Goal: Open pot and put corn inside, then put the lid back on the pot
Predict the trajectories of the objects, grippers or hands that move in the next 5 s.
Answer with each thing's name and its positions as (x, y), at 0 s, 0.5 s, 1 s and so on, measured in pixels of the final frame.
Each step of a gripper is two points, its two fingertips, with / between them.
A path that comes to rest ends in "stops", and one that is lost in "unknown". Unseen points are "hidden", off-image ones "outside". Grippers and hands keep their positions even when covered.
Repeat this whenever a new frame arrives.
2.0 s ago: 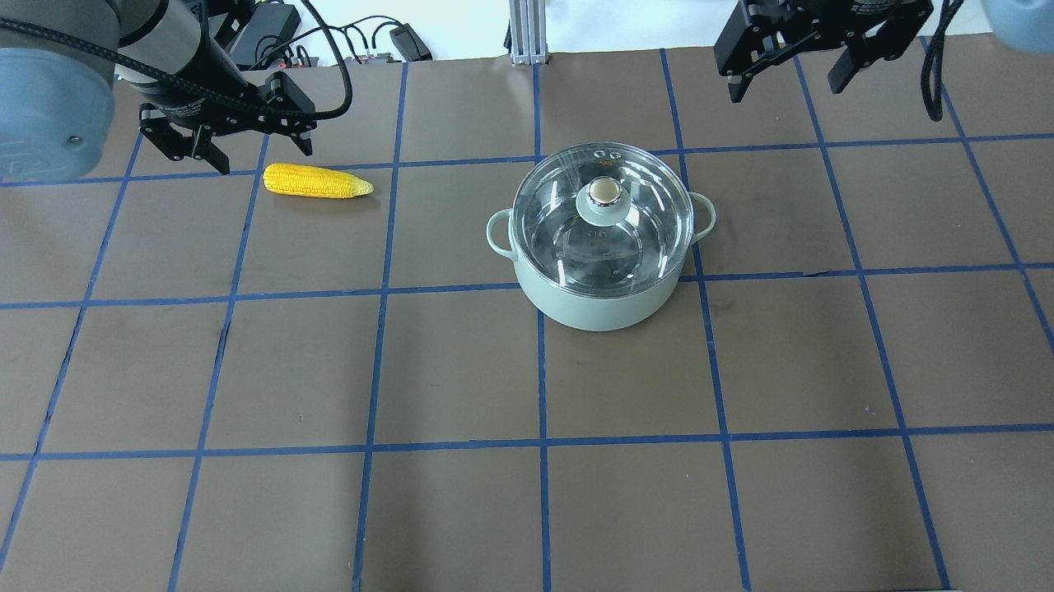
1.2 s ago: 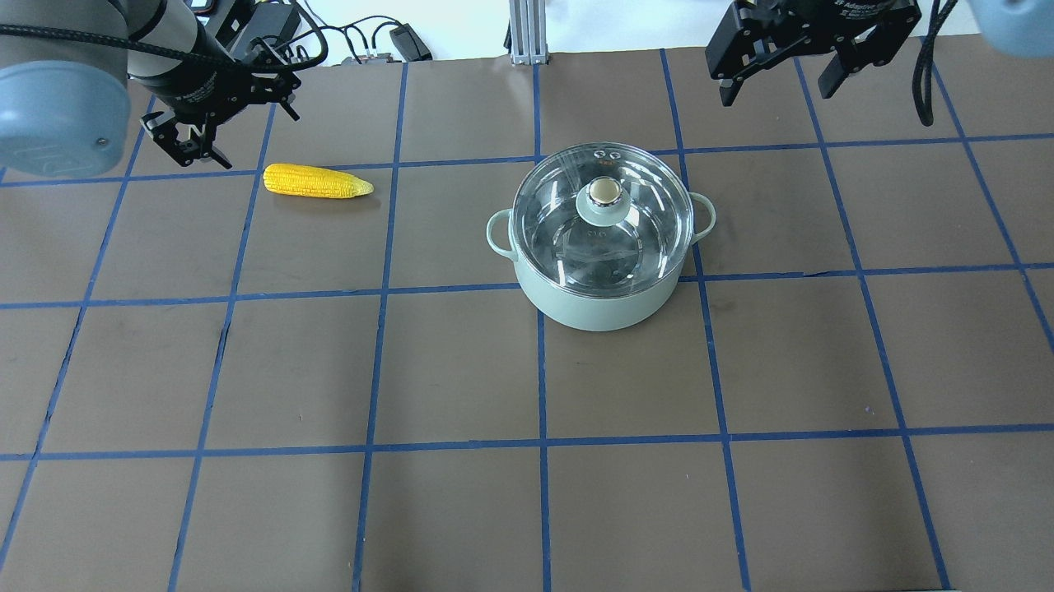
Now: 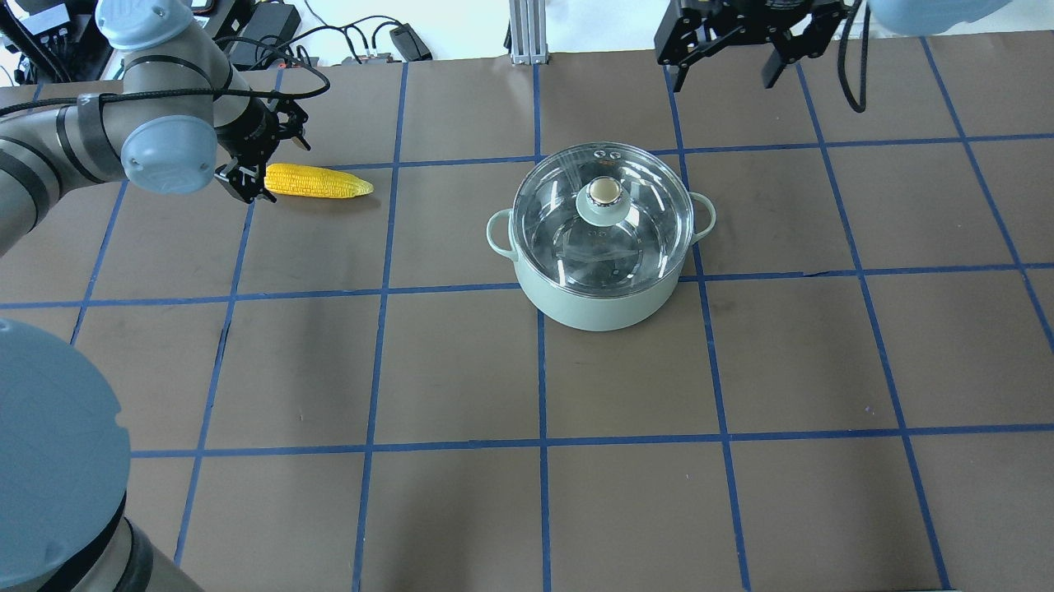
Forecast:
yellow corn cob: (316, 181) (316, 181) (316, 181) (316, 181) (313, 183) (309, 185) (294, 172) (289, 153) (307, 136) (400, 149) (498, 163)
glass pot lid with knob: (601, 219) (601, 219) (601, 219) (601, 219) (601, 219) (601, 219) (600, 213) (635, 196) (723, 168) (798, 160) (872, 153)
robot's left gripper: (273, 198)/(304, 150) (280, 191)/(303, 143) (289, 204)/(310, 157) (295, 213)/(315, 167) (299, 216)/(317, 175) (303, 204)/(313, 183) (285, 188)/(296, 165) (263, 165)/(272, 146) (298, 147)/(305, 126) (410, 151)/(416, 128) (493, 165)/(500, 142)
robot's right gripper: (679, 85)/(763, 83) (594, 100)/(669, 100) (564, 132)/(634, 135) (558, 168)/(626, 171) (565, 191)/(631, 193) (573, 197)/(633, 197) (583, 193)/(619, 194) (593, 168)/(630, 168) (702, 141)/(742, 138) (851, 123)/(893, 116) (907, 124)/(948, 115)

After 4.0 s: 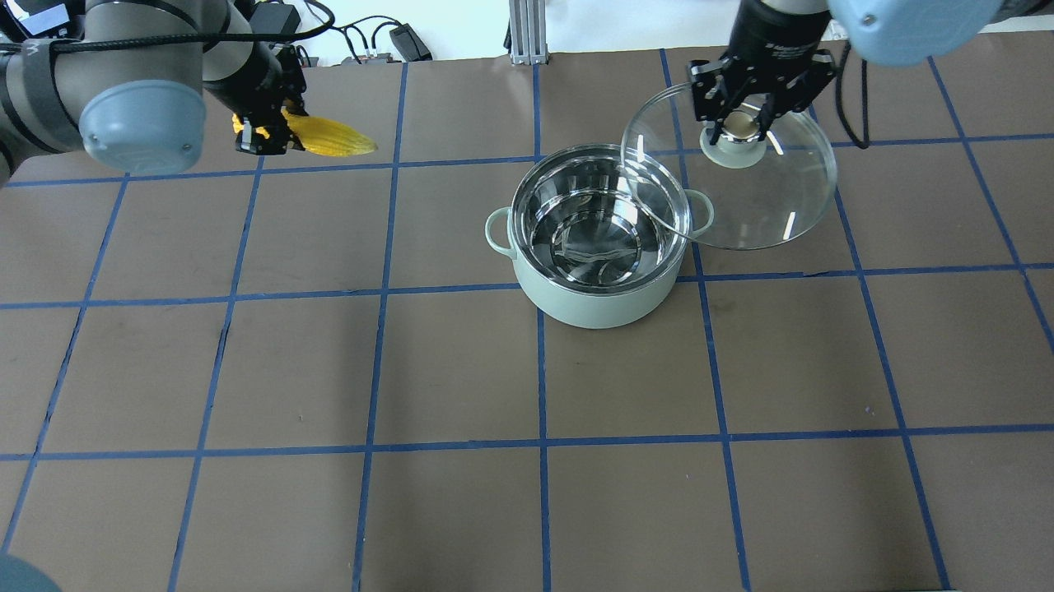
yellow corn cob: (308, 135) (406, 150) (504, 164) (584, 179) (610, 196) (611, 217) (605, 232) (591, 249) stops
glass pot lid with knob: (728, 166) (802, 159) (876, 153) (929, 148) (934, 149) (933, 150) (931, 150) (927, 148) (879, 139) (778, 144) (686, 166)
robot's left gripper: (304, 146)/(311, 124) (417, 152)/(423, 129) (498, 166)/(504, 142) (563, 183)/(569, 159) (589, 206)/(596, 183) (589, 224)/(595, 202) (587, 223)/(599, 186) (579, 221)/(607, 157) (565, 213)/(613, 157) (470, 172)/(526, 123) (299, 148)/(371, 114)
robot's right gripper: (711, 139)/(752, 136) (858, 123)/(900, 116) (908, 124)/(949, 115) (915, 124)/(956, 115) (920, 125)/(961, 116) (920, 126)/(961, 117) (918, 127)/(959, 118) (916, 126)/(957, 117) (879, 115)/(919, 109) (768, 119)/(807, 116) (642, 135)/(679, 134)

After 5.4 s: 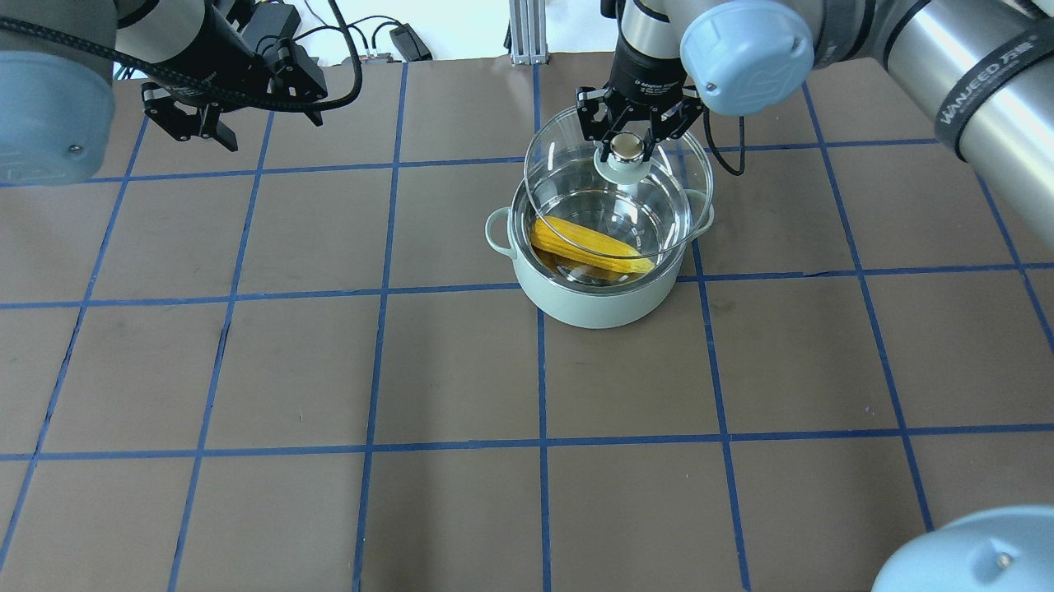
glass pot lid with knob: (618, 183) (604, 198) (598, 206) (599, 209) (599, 212) stops
robot's left gripper: (237, 144)/(315, 120) (216, 140)/(297, 120) (215, 141)/(297, 123) (217, 148)/(299, 131) (219, 158)/(301, 142) stops
robot's right gripper: (604, 156)/(640, 156) (590, 170)/(625, 170) (581, 180)/(617, 181) (581, 188)/(616, 189) (584, 189)/(619, 189) (585, 197)/(620, 197) (584, 191)/(619, 191) (576, 187)/(628, 187) (593, 153)/(656, 152) (685, 116)/(766, 109) (737, 110)/(825, 99)

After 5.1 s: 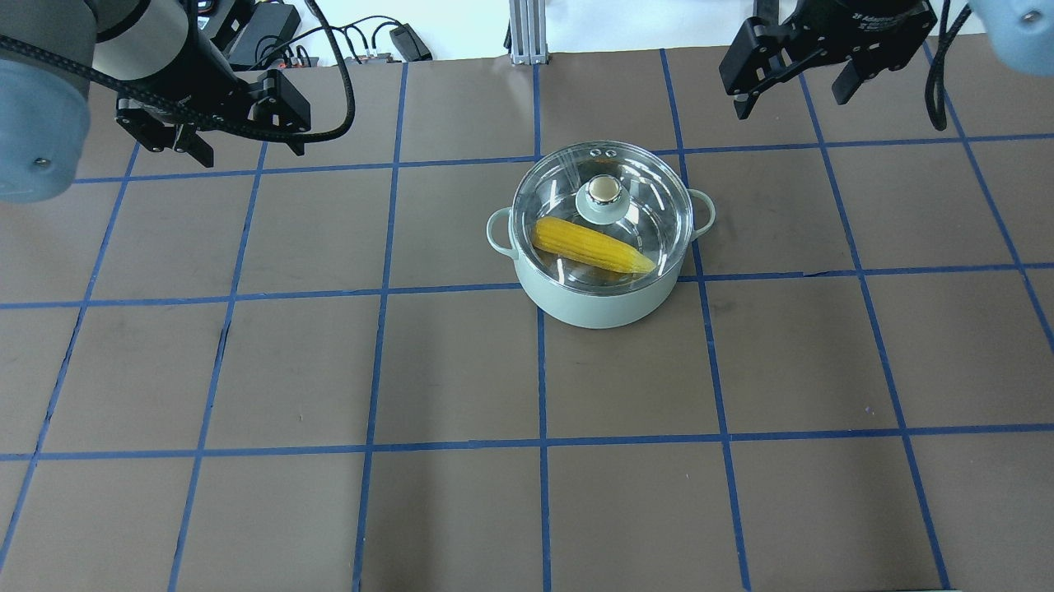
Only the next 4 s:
robot's right gripper: (742, 110)/(831, 98) (767, 115)/(858, 102) stops

